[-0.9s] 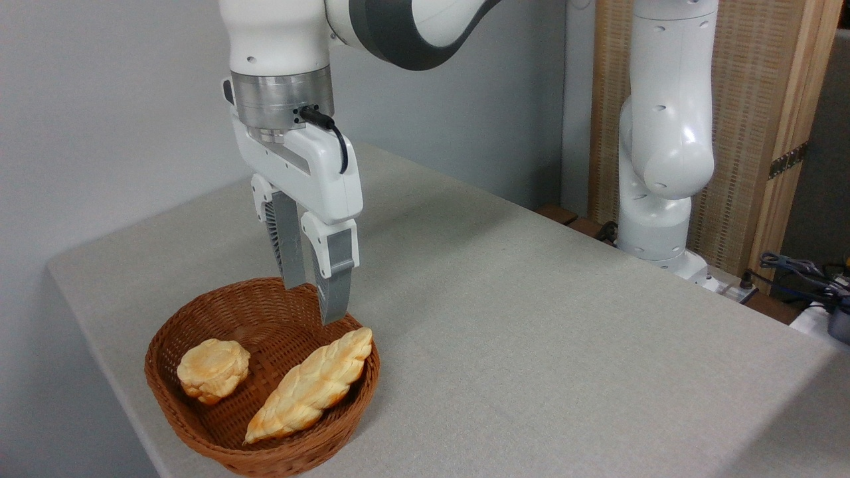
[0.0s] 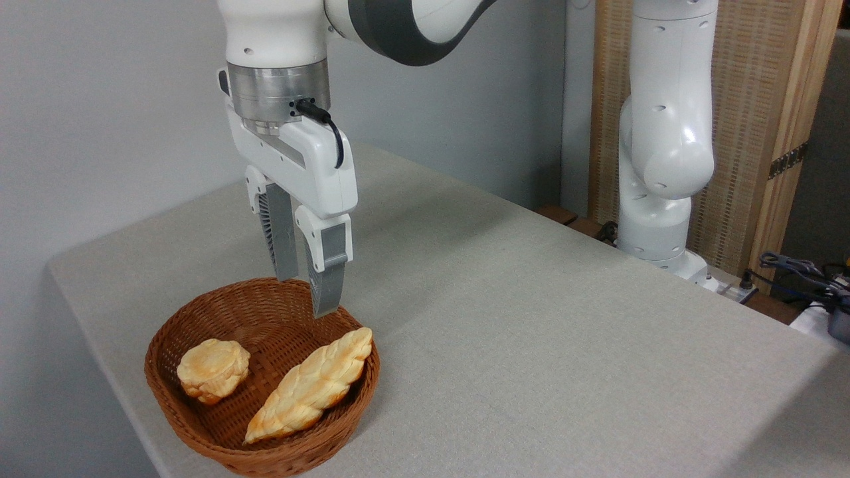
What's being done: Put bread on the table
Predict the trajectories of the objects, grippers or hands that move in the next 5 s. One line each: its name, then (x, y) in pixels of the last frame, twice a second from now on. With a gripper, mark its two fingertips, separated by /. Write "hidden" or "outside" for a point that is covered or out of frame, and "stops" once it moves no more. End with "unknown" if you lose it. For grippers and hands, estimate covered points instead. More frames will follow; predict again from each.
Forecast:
long leaf-shaped bread: (311, 386) (311, 386) (311, 386) (310, 386) (309, 386) (312, 378) (334, 333) (358, 301) (387, 287) (416, 274) (482, 328)
robot gripper: (286, 278)/(324, 315) (299, 285)/(337, 320) (316, 332)/(352, 362) (321, 340)/(350, 365) (326, 349)/(347, 368) (333, 346)/(349, 360) (353, 297)/(368, 310) (376, 264)/(391, 276) (402, 253)/(419, 265) (429, 243)/(448, 255) (406, 231)/(449, 264)

